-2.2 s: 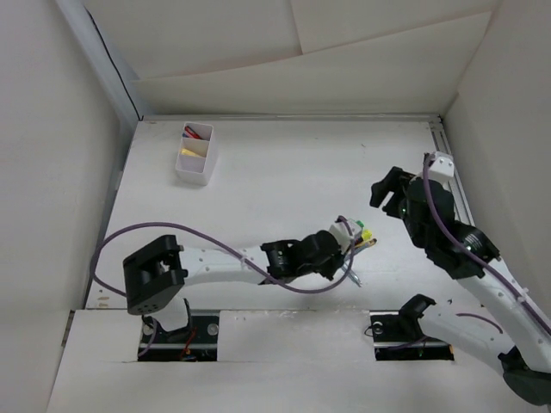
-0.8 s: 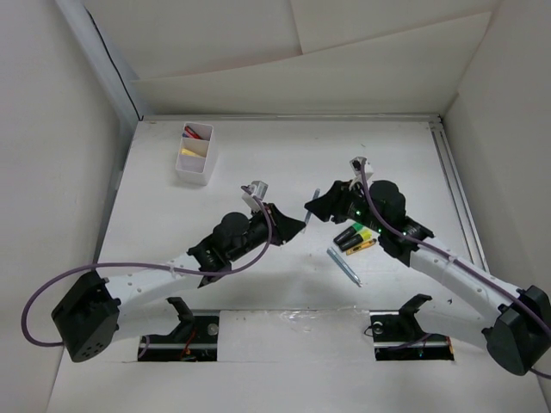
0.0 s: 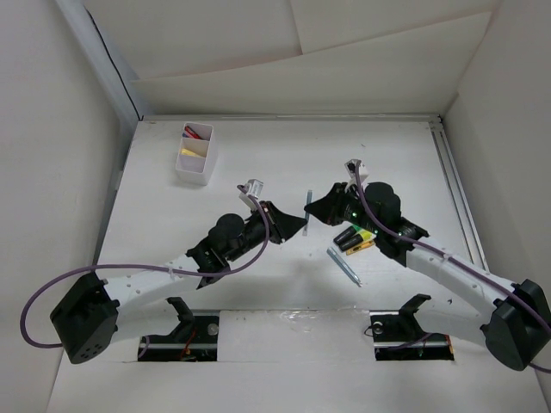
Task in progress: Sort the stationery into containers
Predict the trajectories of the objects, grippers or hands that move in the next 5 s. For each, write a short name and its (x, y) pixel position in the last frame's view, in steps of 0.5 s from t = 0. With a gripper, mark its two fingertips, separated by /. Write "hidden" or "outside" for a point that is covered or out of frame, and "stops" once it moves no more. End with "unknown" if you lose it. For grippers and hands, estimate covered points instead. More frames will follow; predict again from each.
blue pen: (307, 213) (311, 215) (309, 217) (308, 218) (269, 174) (209, 115) (196, 120) hidden hidden hidden (198, 132)
left gripper: (307, 219)/(306, 224) (313, 204)/(311, 208) (311, 202)/(308, 207) (309, 201)/(306, 206) (268, 163)/(264, 166) (205, 107)/(201, 111) (195, 109)/(192, 113) (200, 122)/(194, 125) (215, 123)/(208, 127) (232, 121)/(226, 127) (318, 197)/(310, 210)
right gripper: (304, 207)/(310, 213) (310, 209)/(313, 214) (307, 211)/(313, 218) (305, 212)/(313, 222) (305, 204)/(317, 219) (306, 204)/(316, 220) (304, 206)/(315, 222) (303, 206)/(315, 223) (315, 201)/(324, 219) (330, 195)/(336, 214) (364, 216)/(363, 227)

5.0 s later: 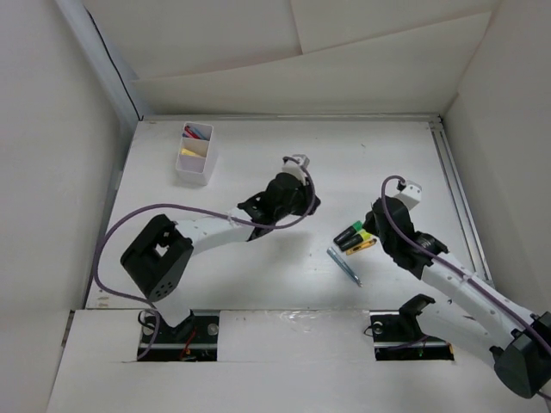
orange utility knife: (361, 247) (361, 247) (361, 247) (361, 247) (361, 248) (370, 250) (377, 251) stops
left gripper: (320, 200)/(313, 213) (360, 229)/(347, 237) (363, 224)/(349, 234) (363, 223)/(348, 230) (362, 223)/(346, 227) (358, 223)/(344, 226) (353, 225)/(340, 229) (349, 227)/(338, 233) (346, 230)/(336, 238) (347, 227)/(336, 233) (354, 221)/(340, 224)
right gripper: (365, 217)/(364, 228) (376, 219)/(384, 230) (376, 221)/(384, 231) (389, 207)/(390, 224) (391, 202)/(391, 223) (387, 203)/(389, 224) (384, 204)/(387, 226) (382, 207)/(385, 227) (380, 209)/(384, 229) (374, 215)/(379, 234) (371, 216)/(376, 235)

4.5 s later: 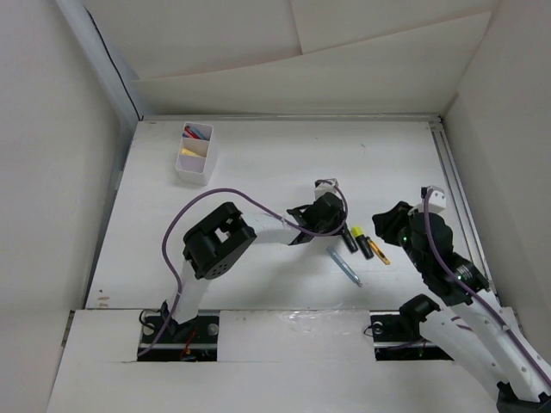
green-capped black highlighter: (348, 238) (345, 238) (345, 237) (345, 237) (345, 237) (344, 235) (290, 193) (220, 137) hidden hidden hidden
left gripper: (347, 226)/(337, 232) (355, 221)/(341, 223) (353, 222)/(340, 225) (352, 225)/(339, 228) (352, 231)/(340, 232) (350, 232)/(339, 232) (294, 188)/(285, 191) (222, 131)/(214, 138) (216, 137)/(208, 142) (210, 143)/(201, 146) (206, 145)/(198, 147)
right gripper: (373, 216)/(378, 235) (371, 216)/(376, 235) (384, 206)/(391, 231) (386, 199)/(393, 226) (382, 201)/(389, 227) (380, 202)/(387, 228) (360, 201)/(368, 224) (333, 200)/(343, 219) (329, 201)/(340, 220) (325, 203)/(337, 222) (323, 203)/(337, 222)

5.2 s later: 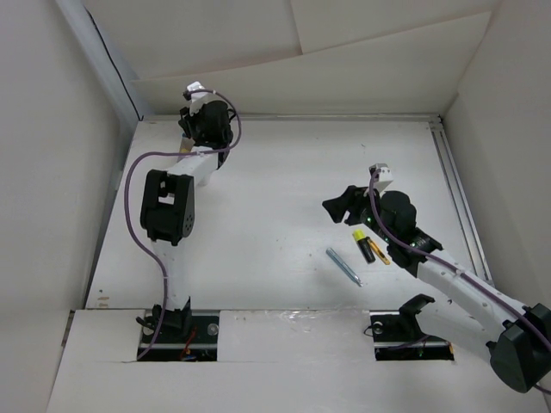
yellow-capped black highlighter: (364, 246) (364, 246) (364, 246) (364, 246) (364, 246) (364, 246) (361, 244) (353, 239) (346, 234) (338, 229) (330, 224)
left gripper: (205, 145)/(196, 148) (203, 147)/(194, 150) (224, 161)/(216, 164) (249, 178)/(242, 181) (273, 195)/(268, 198) (297, 211)/(294, 215) (310, 219)/(308, 224) (309, 218)/(306, 222) (308, 216)/(305, 220) (307, 214)/(303, 218) (305, 212)/(302, 217)
right gripper: (322, 203)/(337, 222) (319, 206)/(334, 225) (326, 214)/(341, 231) (333, 223)/(348, 239) (340, 233)/(356, 247) (347, 243)/(363, 255) (348, 246)/(364, 258) (342, 243)/(357, 252) (336, 240)/(350, 247) (330, 236)/(343, 242) (324, 233)/(336, 237)

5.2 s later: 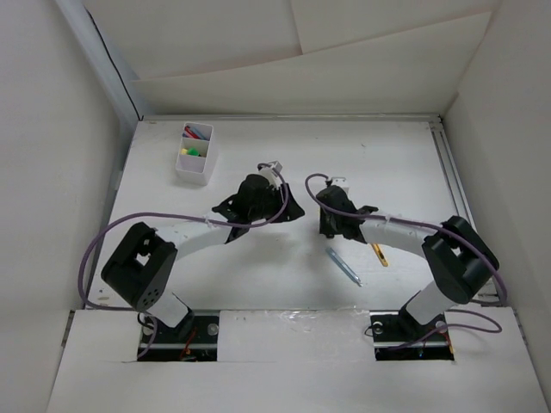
yellow-capped black highlighter: (327, 222) (327, 222) (327, 222) (327, 221) (327, 221) (326, 221) (321, 219) (308, 204) (295, 190) stops
left gripper: (305, 212)/(301, 216) (322, 212)/(313, 215) (333, 212)/(320, 215) (333, 211)/(320, 214) (334, 210)/(320, 213) (332, 210)/(319, 212) (325, 204)/(313, 206) (306, 192)/(295, 196) (287, 181)/(278, 186) (301, 179)/(285, 181) (305, 178)/(289, 178)
right gripper: (321, 231)/(333, 235) (343, 213)/(347, 221) (356, 202)/(355, 214) (356, 204)/(357, 217) (356, 206)/(359, 220) (357, 208)/(360, 222) (356, 210)/(360, 223) (352, 214)/(357, 227) (348, 218)/(355, 230) (343, 215)/(351, 227) (342, 214)/(350, 225)

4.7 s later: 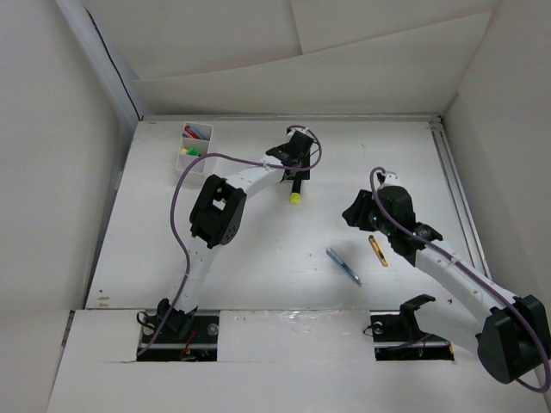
left gripper: (307, 179)/(288, 179) (304, 177)/(289, 178) (301, 177)/(288, 179) (299, 178)/(287, 181) (297, 179)/(286, 182) (288, 172)/(277, 177) (285, 182)/(269, 189) (298, 187)/(287, 197) (304, 180)/(293, 188) (307, 177)/(295, 184) (305, 180)/(292, 183)
right gripper: (342, 214)/(350, 225) (342, 214)/(350, 225) (341, 213)/(349, 225) (341, 213)/(349, 225) (341, 214)/(349, 226) (341, 215)/(348, 226) (336, 214)/(344, 225) (326, 208)/(334, 217) (324, 203)/(330, 211) (324, 196)/(332, 205) (330, 190)/(340, 204)

